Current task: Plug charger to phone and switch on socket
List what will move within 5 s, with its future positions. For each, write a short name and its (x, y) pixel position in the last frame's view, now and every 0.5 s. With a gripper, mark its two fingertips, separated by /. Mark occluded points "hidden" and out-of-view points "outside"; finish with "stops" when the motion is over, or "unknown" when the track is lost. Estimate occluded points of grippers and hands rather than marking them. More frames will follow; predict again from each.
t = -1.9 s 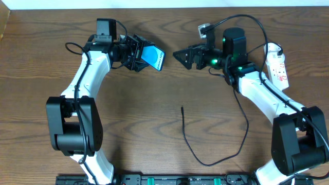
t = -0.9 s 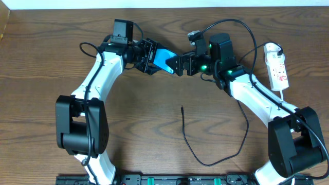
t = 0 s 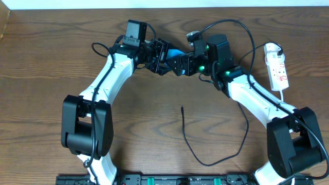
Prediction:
blue-screen smartphone: (171, 58) (173, 55) (174, 54) (174, 60) (194, 48) (200, 35) (191, 33) (183, 38) (178, 41) stops
robot's left gripper: (173, 66)/(178, 49) (174, 64)/(179, 47) (175, 64)/(179, 46) (176, 53)/(176, 52) (180, 57)/(185, 35) (176, 52)/(181, 30) (169, 49)/(172, 26) (169, 45)/(172, 22) (172, 45)/(175, 23) (173, 40)/(174, 30) (174, 36)/(174, 35)
robot's right gripper: (166, 61)/(181, 55) (167, 61)/(180, 56) (169, 60)/(178, 57) (175, 61)/(175, 61) (191, 51)/(191, 51) (203, 33)/(203, 33) (193, 35)/(193, 35) (185, 38)/(185, 38) (178, 41)/(178, 41) stops

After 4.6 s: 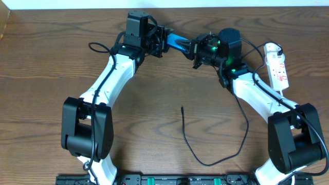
blue-screen smartphone: (177, 42) (177, 42) (162, 41) (147, 45) (138, 52) (133, 52) (133, 53) stops
robot's left gripper: (173, 38)/(174, 32) (174, 36)/(174, 35) (165, 34)/(165, 33) (147, 41)/(147, 40) (139, 42)/(139, 42) (136, 42)/(137, 41) (137, 44)/(137, 44) stops
robot's right gripper: (176, 42)/(176, 42) (176, 36)/(174, 47) (178, 25)/(178, 45) (193, 28)/(193, 39) (175, 60)/(185, 72) (178, 85)/(201, 89) (175, 101)/(199, 104) (172, 111)/(196, 112) (175, 115)/(197, 116) (177, 115)/(194, 116) (175, 115)/(193, 116)

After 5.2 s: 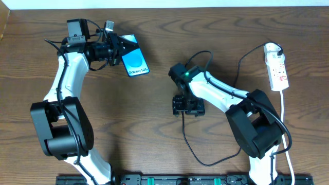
blue-screen smartphone: (134, 55) (134, 55) (134, 55) (133, 53) (130, 31) (145, 28) (144, 27) (144, 27) (144, 28) (143, 27) (143, 25)
black charger cable plug: hidden hidden hidden (168, 89) (168, 60) (157, 65) (156, 60) (155, 58) (155, 57) stops
robot's left gripper: (137, 47)/(137, 46) (137, 47)/(137, 46) (137, 46)/(137, 46) (137, 43)/(137, 42) (135, 19)/(135, 18) (151, 17)/(152, 16) stops
robot's right gripper: (175, 116)/(192, 116) (176, 113)/(183, 113) (179, 113)/(181, 113) (164, 89)/(164, 89) (167, 63)/(167, 63) (156, 67)/(156, 67) (156, 63)/(156, 63) (155, 61)/(155, 61) (154, 59)/(154, 59) stops

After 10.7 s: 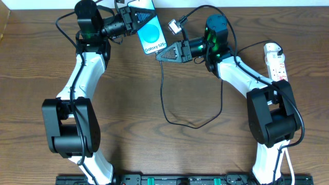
blue-screen smartphone: (148, 26) (148, 29) (149, 32) (148, 32) (148, 33) (153, 52) (160, 73) (171, 81) (178, 85) (177, 85) (175, 85)
black charger cable plug: (157, 54) (157, 58) (156, 62) (155, 62) (155, 64) (159, 79) (164, 96) (174, 103) (181, 106) stops
robot's left gripper: (157, 15)/(157, 15) (161, 19)/(161, 19) (161, 23)/(161, 22) (157, 22)/(158, 22) (157, 22)/(158, 22) (154, 50)/(154, 50) (167, 67)/(167, 67) (181, 80)/(182, 80) (183, 80)/(183, 80) (180, 80)/(184, 79) (177, 80)/(189, 75)
robot's right gripper: (157, 56)/(157, 56) (157, 53)/(156, 52) (164, 48)/(160, 43) (185, 36)/(188, 46) (200, 51)/(213, 64) (224, 33)/(244, 44) stops

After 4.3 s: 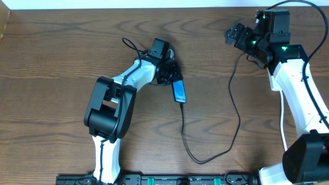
robot's left gripper: (181, 80)/(183, 79) (179, 81)/(187, 77) (175, 80)/(189, 75) (176, 80)/(189, 75) (176, 82)/(191, 77) (168, 83)/(184, 78) (162, 84)/(181, 80) (142, 73)/(164, 70) (141, 70)/(163, 68) stops
robot's right gripper: (226, 33)/(246, 44) (226, 34)/(246, 44) (226, 35)/(246, 46) (226, 35)/(246, 46) (226, 35)/(246, 46) (226, 35)/(246, 46) (226, 35)/(246, 46) (226, 35)/(246, 46) (226, 35)/(246, 46) (269, 28)/(293, 42) (303, 30)/(328, 43)

